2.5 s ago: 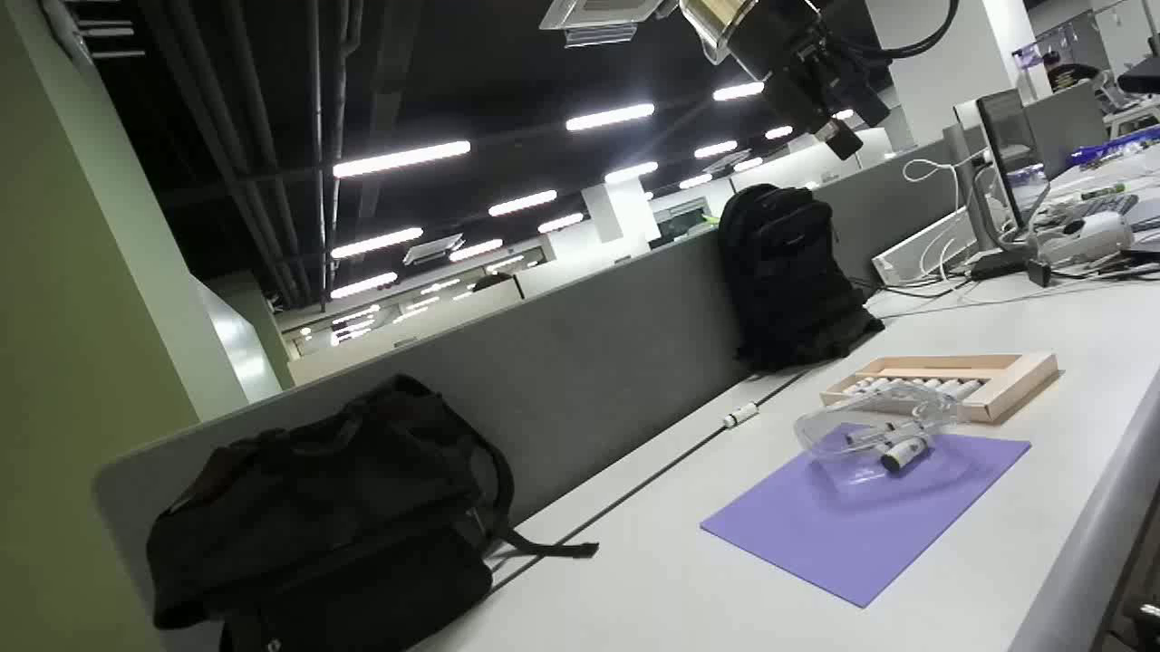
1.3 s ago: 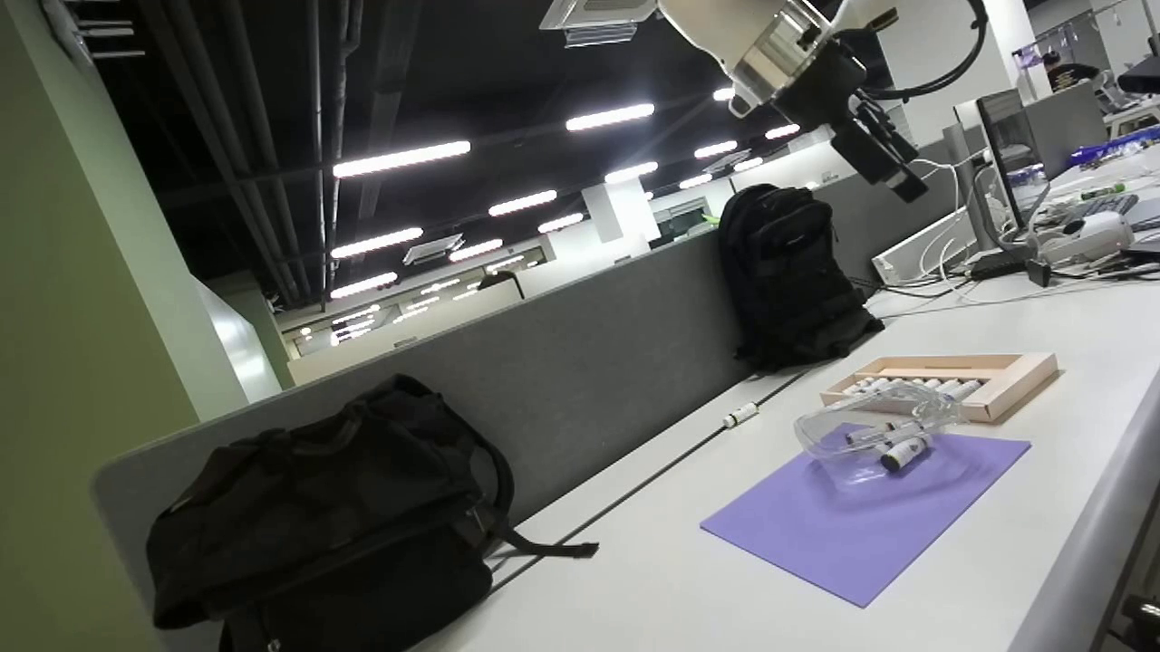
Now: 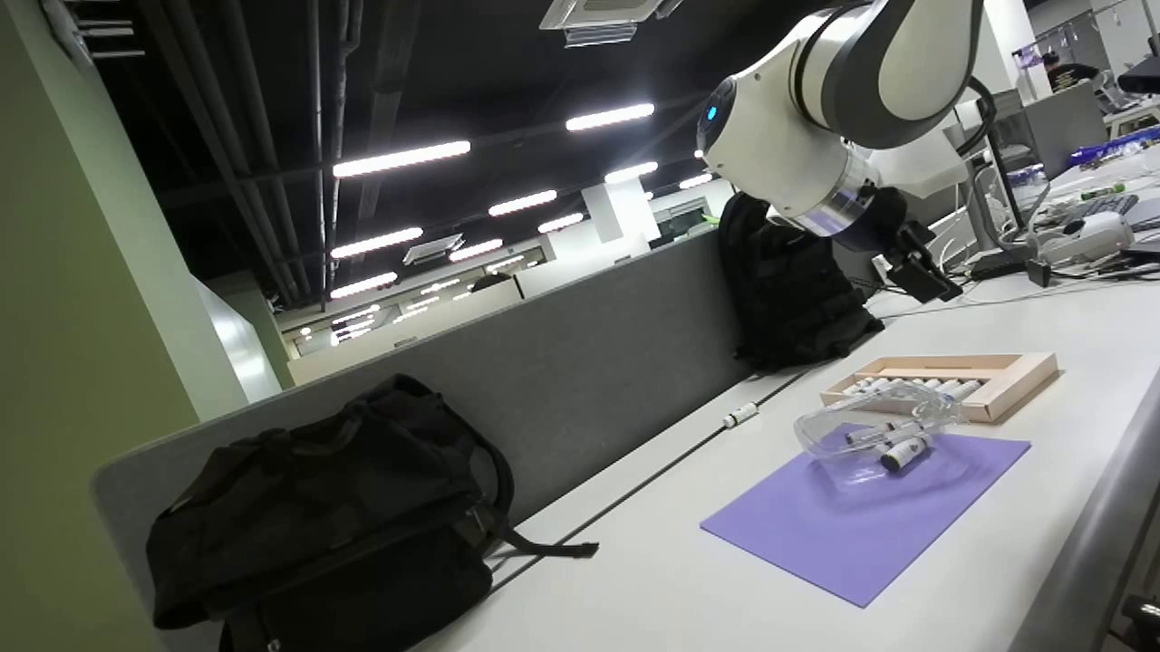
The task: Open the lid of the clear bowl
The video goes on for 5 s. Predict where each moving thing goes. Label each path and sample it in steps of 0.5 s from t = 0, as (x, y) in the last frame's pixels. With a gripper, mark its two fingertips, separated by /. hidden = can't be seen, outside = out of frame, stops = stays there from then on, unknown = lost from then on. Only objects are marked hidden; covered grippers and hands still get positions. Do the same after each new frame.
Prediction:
clear plastic lid: (875, 411) (875, 411) (875, 411) (875, 411) (874, 412) (868, 414) (859, 409) (843, 388) (842, 379) (868, 411) (868, 411)
gripper: (924, 243)/(949, 293) (933, 265)/(965, 314) (944, 309)/(987, 358) (949, 346)/(996, 398) (930, 358)/(971, 414) (921, 359)/(958, 417) (910, 348)/(944, 405) (884, 306)/(915, 362) (875, 251)/(899, 306) (932, 230)/(948, 284) (947, 285)/(967, 336)

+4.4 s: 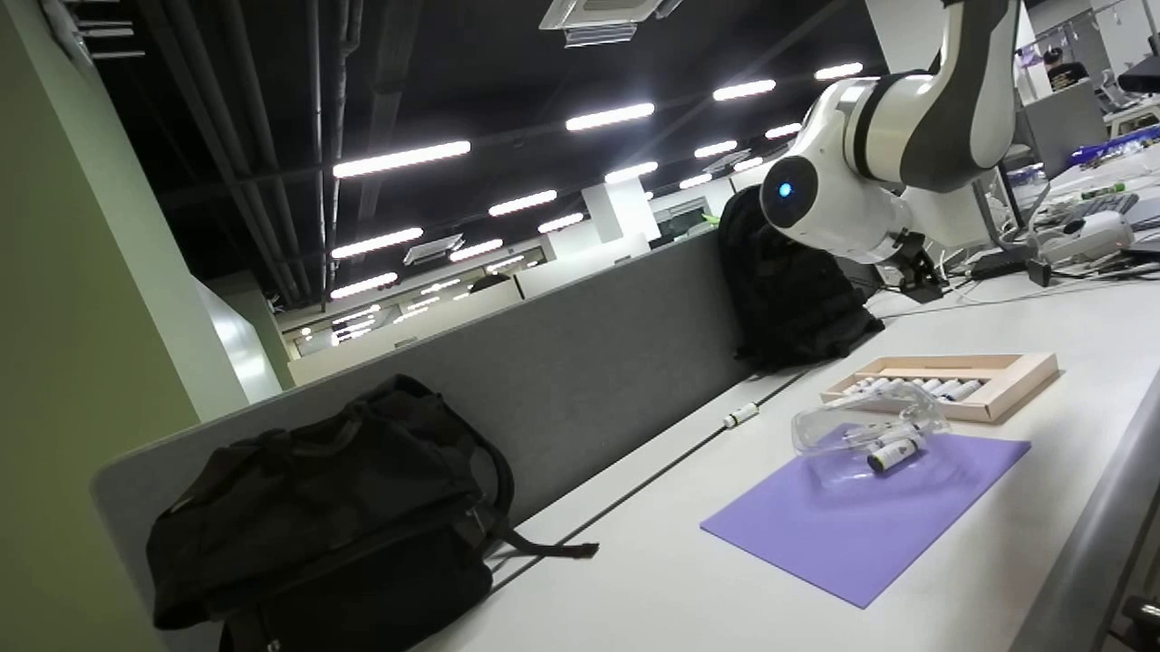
clear plastic lid: (868, 411) (868, 411) (868, 411) (868, 411) (868, 411) (868, 411) (868, 411) (865, 411) (859, 407) (850, 400) (827, 364)
gripper: (919, 231)/(936, 285) (950, 270)/(968, 321) (937, 346)/(966, 398) (930, 377)/(962, 430) (924, 376)/(956, 427) (918, 365)/(948, 415) (918, 364)/(947, 413) (919, 360)/(949, 409) (903, 350)/(934, 399) (888, 337)/(917, 387) (869, 290)/(891, 339)

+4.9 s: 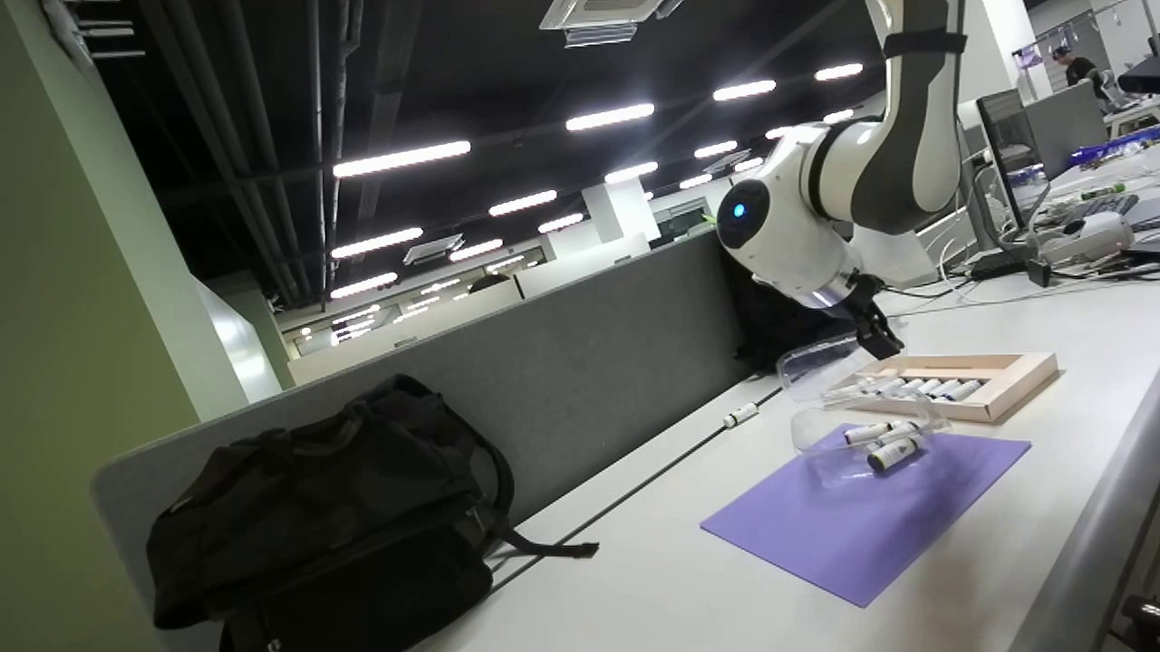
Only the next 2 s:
clear plastic lid: (826, 366) (832, 349) (841, 366) (851, 385) (859, 402)
gripper: (869, 298)/(893, 347) (934, 227)/(951, 276) (1075, 166)/(1082, 219) (973, 147)/(967, 200) (860, 160)/(833, 201)

